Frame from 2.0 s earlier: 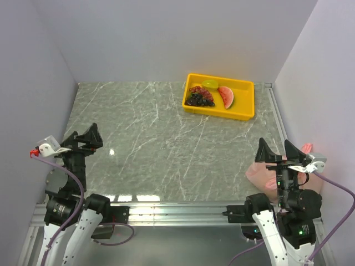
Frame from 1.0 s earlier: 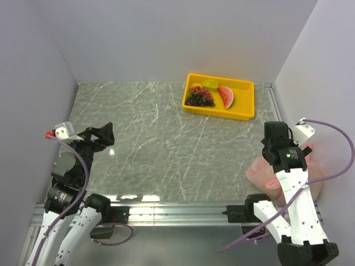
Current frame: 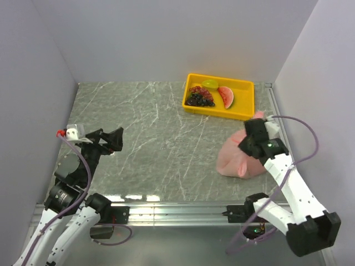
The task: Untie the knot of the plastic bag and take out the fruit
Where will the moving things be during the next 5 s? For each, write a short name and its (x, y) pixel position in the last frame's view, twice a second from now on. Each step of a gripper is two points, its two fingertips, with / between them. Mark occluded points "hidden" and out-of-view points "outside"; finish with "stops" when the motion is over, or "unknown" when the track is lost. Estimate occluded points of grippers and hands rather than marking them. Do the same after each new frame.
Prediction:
pink plastic bag: (244, 152) (193, 155) (182, 153) (182, 152) (173, 147) (170, 149) (170, 151) (170, 152) (168, 148) (172, 153) (171, 156)
red apple: hidden hidden (190, 163) (190, 163) (182, 159) (181, 161) (180, 161) (180, 163) (177, 163) stops
orange-green mango: hidden hidden hidden hidden (163, 159) (161, 162) (159, 163) (159, 165) (156, 164) hidden hidden
robot's left gripper: (103, 129)/(122, 127) (126, 131)/(143, 131) (147, 137)/(163, 136) (167, 146)/(167, 146) (131, 136)/(131, 136) (130, 124)/(147, 121) (140, 142)/(157, 138) (143, 146)/(159, 141) (145, 127)/(145, 127) (145, 151)/(145, 151) (144, 152)/(144, 152)
robot's right gripper: (244, 147)/(244, 147) (165, 134)/(179, 138) (183, 128)/(196, 129) (193, 145)/(193, 145) (214, 145)/(215, 145) (192, 135)/(204, 128) (183, 142)/(187, 137) (184, 139)/(184, 139) (202, 136)/(202, 136) (203, 140)/(215, 137) (164, 144)/(168, 140)

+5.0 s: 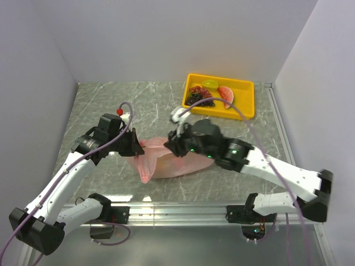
pink plastic bag: (171, 156) (169, 155) (168, 154) (168, 155) (168, 156) (167, 156) (167, 156) (171, 155) (169, 157) (170, 158) (170, 163)
red apple: (177, 162) (177, 162) (176, 163) (176, 163) hidden (177, 161) (177, 161) (171, 153) hidden hidden (173, 166)
robot's left gripper: (144, 152)/(144, 152) (143, 152)/(143, 152) (142, 153)/(142, 153) (134, 128)/(146, 134) (166, 148)/(176, 159) (164, 144)/(176, 156) (158, 140)/(171, 153) (171, 168)/(179, 177) (161, 191)/(172, 199) (146, 160)/(163, 160) (139, 158)/(155, 155)
robot's right gripper: (164, 144)/(168, 140) (164, 147)/(170, 140) (166, 142)/(166, 142) (166, 129)/(166, 129) (168, 132)/(168, 132) (165, 135)/(165, 135) (166, 135)/(166, 135) (174, 127)/(174, 127) (176, 121)/(182, 120) (165, 132)/(180, 125) (194, 165)/(194, 165)

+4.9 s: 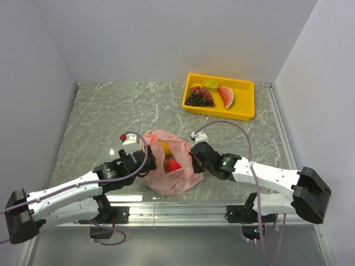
red apple: (173, 166) (173, 166) (173, 166) (174, 167) (174, 168) (173, 170) hidden (174, 144) hidden hidden (239, 97)
robot's left gripper: (139, 160)/(155, 158) (150, 155)/(168, 154) (153, 157)/(153, 157) (149, 165)/(149, 165) (150, 166)/(150, 166) (151, 168)/(151, 168) (151, 169)/(151, 169) (149, 166)/(149, 166) stops
robot's right gripper: (193, 164)/(193, 164) (191, 163)/(191, 163) (196, 162)/(196, 162) (194, 153)/(203, 151) (167, 155)/(171, 152) (168, 173)/(178, 162) (163, 171)/(172, 161) (165, 159)/(175, 148) (216, 100)/(230, 102) (239, 91)/(251, 97) (233, 91)/(247, 97)

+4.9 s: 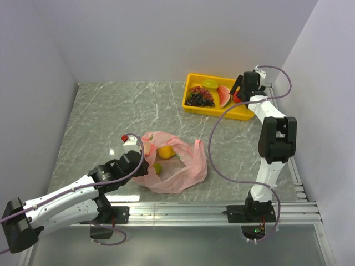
pink plastic bag: (170, 164) (170, 164) (168, 165) (167, 167) (165, 168) (160, 169) (158, 169) (158, 167) (162, 164) stops
orange-green mango: (155, 168) (155, 168) (155, 169) (154, 171) (152, 171) (149, 172) (147, 171) (154, 168) (185, 123) hidden (234, 106)
yellow-orange citrus fruit: (166, 152) (166, 152) (164, 154) (164, 157) (158, 159) (152, 159) hidden (154, 155) (157, 153) stops
robot's left gripper: (148, 164)/(148, 164) (148, 164)/(148, 164) (145, 167)/(145, 167) (143, 170)/(143, 170) (141, 172)/(141, 172) (136, 175)/(136, 175) (135, 175)/(135, 175) (131, 170)/(131, 170) (136, 161)/(136, 161) (140, 161)/(140, 161) (140, 160)/(140, 160)
robot's right gripper: (235, 92)/(249, 99) (186, 108)/(200, 103) (163, 162)/(169, 155) (165, 191)/(170, 184) (163, 178)/(168, 172) (146, 176)/(153, 163) (142, 179)/(145, 171) (158, 176)/(162, 166) (180, 134)/(188, 126) (228, 89)/(238, 92) (231, 99)/(244, 106)

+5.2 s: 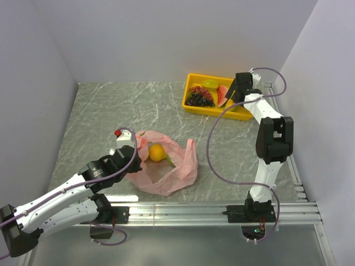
pink plastic bag: (163, 164) (163, 164) (163, 165) (165, 167) (174, 165) (177, 158) (177, 155) stops
green apple: (172, 159) (172, 159) hidden hidden hidden (184, 147) (183, 146) (182, 148) (182, 148) (181, 149) (178, 150)
yellow-orange citrus fruit: (158, 152) (158, 152) (158, 153) (160, 155) (167, 157) (169, 153) (169, 151) (168, 151) (168, 150) (166, 151) (164, 154)
robot's left gripper: (140, 160)/(140, 160) (141, 160)/(141, 160) (142, 163)/(142, 163) (147, 167)/(147, 167) (154, 169)/(154, 169) (156, 164)/(156, 164) (158, 162)/(158, 162) (162, 158)/(162, 158) stops
robot's right gripper: (231, 97)/(245, 104) (177, 115)/(191, 110) (157, 152)/(161, 148) (176, 161)/(181, 158) (196, 157)/(196, 157) (195, 134)/(195, 134) (196, 140)/(199, 139) (183, 131)/(196, 128) (176, 143)/(188, 138) (170, 144)/(184, 139) (169, 151)/(184, 145)

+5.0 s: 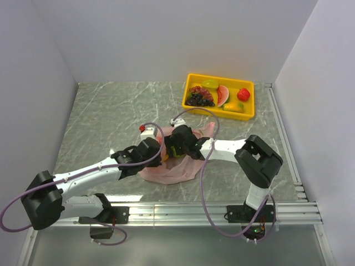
pink plastic bag: (176, 155) (176, 155) (176, 155) (176, 155) (176, 155) (175, 156) (172, 157) (169, 158) (166, 157) (161, 155) (161, 155)
green apple: (178, 150) (184, 142) (189, 133) (210, 108) (219, 97) (219, 105) stops
yellow-orange citrus fruit: (164, 154) (164, 153) (164, 152) (164, 152) (164, 152) (162, 153) (159, 153) (158, 154) hidden hidden (153, 149)
robot's left gripper: (160, 158)/(160, 158) (159, 158)/(159, 158) (158, 157)/(158, 157) (157, 159)/(157, 159) (156, 160)/(156, 160) (154, 160)/(154, 160) (147, 159)/(147, 159) (144, 160)/(144, 160) (144, 160)/(144, 160) (148, 158)/(148, 158) (145, 158)/(145, 158)
robot's right gripper: (169, 151)/(184, 145) (173, 150)/(188, 144) (179, 129)/(195, 122) (218, 90)/(234, 94) (212, 88)/(226, 92) (210, 89)/(226, 92) (172, 118)/(183, 112) (154, 158)/(162, 149) (152, 158)/(163, 148) (147, 159)/(154, 151) (151, 157)/(156, 151)

